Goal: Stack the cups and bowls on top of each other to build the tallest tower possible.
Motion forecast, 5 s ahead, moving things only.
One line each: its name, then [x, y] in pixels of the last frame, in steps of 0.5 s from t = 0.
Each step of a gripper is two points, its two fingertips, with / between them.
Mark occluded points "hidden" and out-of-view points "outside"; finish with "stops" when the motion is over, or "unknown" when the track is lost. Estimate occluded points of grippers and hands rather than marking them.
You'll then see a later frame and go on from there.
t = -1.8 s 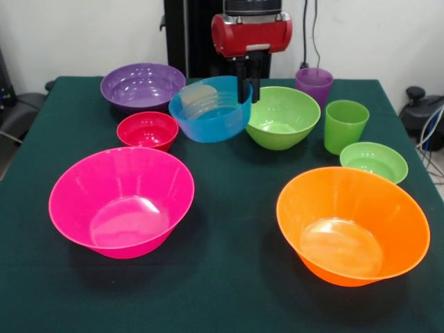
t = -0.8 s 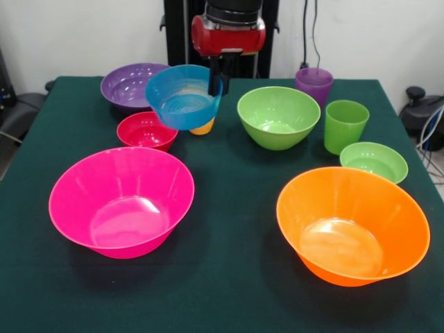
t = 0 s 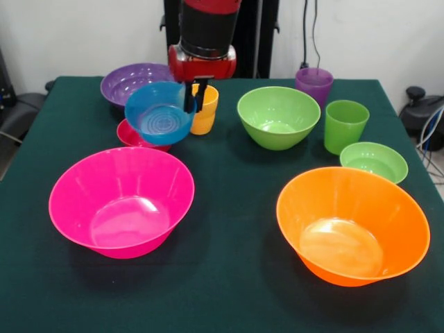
translucent blue bowl: [160, 113] [148, 117] [122, 105] [102, 96] [103, 98] [125, 104] [152, 112] [161, 115] [173, 117] [200, 125] [207, 127]
small red bowl: [147, 133] [148, 134] [148, 134] [148, 134] [148, 134] [148, 134] [148, 134] [151, 134] [157, 134] [173, 134] [172, 134]
yellow cup: [198, 108] [198, 108] [198, 108] [198, 108] [198, 108] [198, 108] [198, 108] [198, 108] [200, 106] [206, 99] [209, 91]
gripper: [194, 112]/[194, 112] [182, 117]/[182, 117] [165, 109]/[165, 109] [136, 96]/[136, 96] [139, 99]/[139, 99] [165, 103]/[165, 103] [190, 109]/[190, 109] [203, 107]/[200, 107] [218, 97]/[197, 102] [217, 93]/[195, 98] [206, 87]/[184, 91]

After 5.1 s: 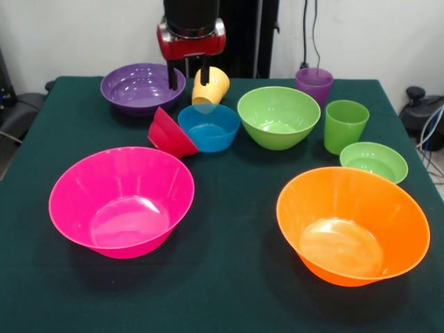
yellow cup: [210, 89] [205, 89] [202, 88] stops
gripper: [203, 85]/[180, 88] [210, 81]/[186, 84] [238, 88]/[213, 94] [257, 97]/[231, 105] [269, 108]/[242, 116] [293, 117]/[269, 125] [285, 110]/[263, 117] [262, 107]/[241, 114] [259, 107]/[238, 114] [250, 111]/[228, 118] [252, 117]/[231, 123]

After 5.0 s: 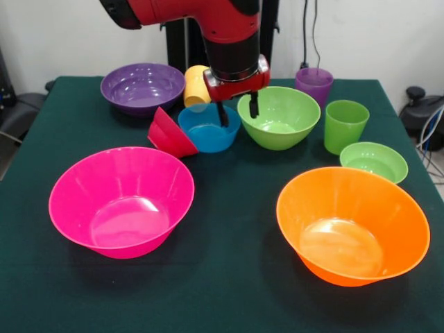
translucent blue bowl: [209, 128] [209, 128] [209, 128] [209, 128] [209, 128] [207, 127] [207, 127] [207, 127] [201, 126] [196, 125] [196, 125]
large green bowl: [279, 117] [279, 117] [280, 117] [284, 114] [287, 113] [287, 113] [289, 113] [288, 113] [277, 117] [266, 126] [263, 131]
purple cup: [313, 91] [313, 91] [313, 91] [316, 89] [319, 87] [319, 87] [333, 82] [339, 80] stops
gripper: [252, 117]/[230, 123] [261, 120]/[239, 127] [266, 121]/[244, 128] [275, 121]/[255, 128] [275, 120]/[256, 127] [269, 120]/[250, 127] [258, 123]/[258, 123] [258, 123]/[258, 123] [248, 126]/[248, 126] [231, 134]/[231, 134] [227, 136]/[227, 136]

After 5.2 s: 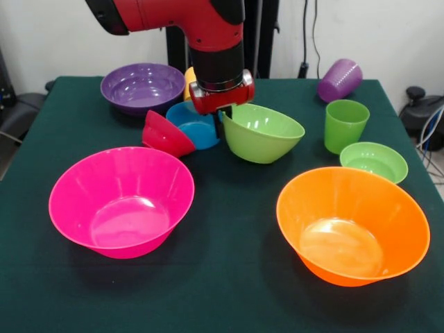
large green bowl: [262, 133] [263, 134] [256, 140] stops
gripper: [228, 137]/[228, 137] [228, 138]/[228, 138] [236, 138]/[215, 144] [235, 139]/[214, 145] [232, 139]/[209, 145] [227, 148]/[204, 153] [217, 154]/[193, 159] [214, 170]/[188, 174] [213, 186]/[187, 190] [206, 185]/[180, 189] [217, 181]/[192, 185]

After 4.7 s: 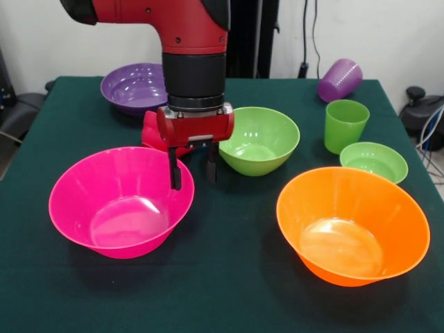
large pink bowl: [121, 201] [129, 202] [144, 205] [154, 210] [160, 211] [153, 207] [122, 190] [114, 187] [95, 198] [93, 193] [104, 164]
gripper: [209, 185]/[182, 188] [222, 181]/[198, 185] [219, 178]/[196, 182] [205, 174]/[183, 177] [198, 173]/[175, 176] [194, 174]/[174, 176] [182, 175]/[181, 175] [181, 175]/[180, 176] [163, 174]/[163, 174] [140, 153]/[140, 153] [150, 114]/[150, 114]

